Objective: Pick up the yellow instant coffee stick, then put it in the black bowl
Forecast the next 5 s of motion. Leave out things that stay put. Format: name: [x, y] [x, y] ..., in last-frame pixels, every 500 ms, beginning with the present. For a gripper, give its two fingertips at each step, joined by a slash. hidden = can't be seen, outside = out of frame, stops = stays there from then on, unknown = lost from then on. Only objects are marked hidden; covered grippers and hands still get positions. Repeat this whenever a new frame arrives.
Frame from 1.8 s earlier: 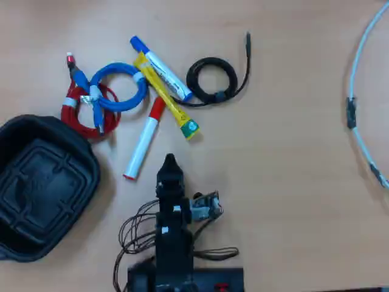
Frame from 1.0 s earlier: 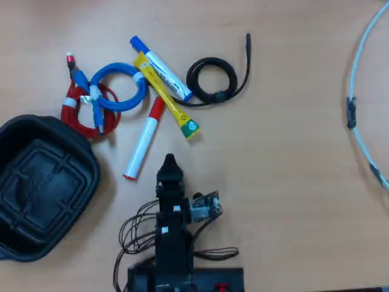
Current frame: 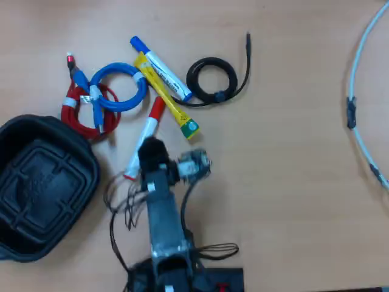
yellow instant coffee stick: [165, 96] [165, 96] [165, 96] [165, 96] [165, 96] [165, 96] [165, 96] [162, 96] [159, 96] [158, 101] [156, 114]
gripper: [148, 140]/[156, 160] [138, 118]/[147, 140] [147, 103]/[143, 126] [150, 95]/[140, 116] [168, 92]/[155, 110] [172, 83]/[159, 100] [173, 89]/[160, 105] [165, 98]/[159, 105] [161, 102]/[160, 103] [160, 103]/[159, 104] [149, 99]/[148, 100]

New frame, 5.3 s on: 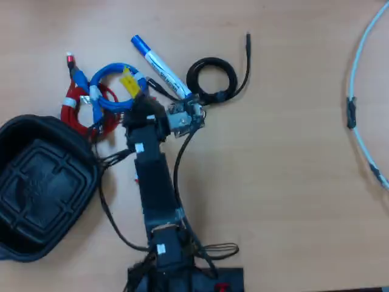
yellow instant coffee stick: [149, 114] [133, 113] [92, 120] [54, 152] [34, 174] [30, 184] [28, 186] [32, 186] [34, 179] stops
black bowl: [35, 188] [35, 188] [35, 188] [35, 188] [35, 188] [27, 184] [24, 182] stops
gripper: [142, 99]/[141, 101] [126, 102]/[125, 104] [83, 110]/[83, 112] [38, 148]/[38, 149] [21, 172]/[21, 174] [16, 185]/[16, 186] [19, 189]/[19, 190] [13, 176]/[28, 200] [11, 168]/[31, 203] [15, 148]/[33, 187] [76, 116]/[100, 152]

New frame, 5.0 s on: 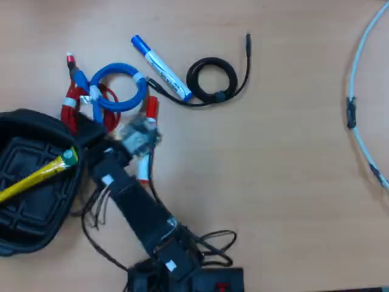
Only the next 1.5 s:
gripper: [76, 116]/[100, 152] [154, 125]/[163, 160] [172, 146]/[176, 177] [175, 158]/[177, 190]

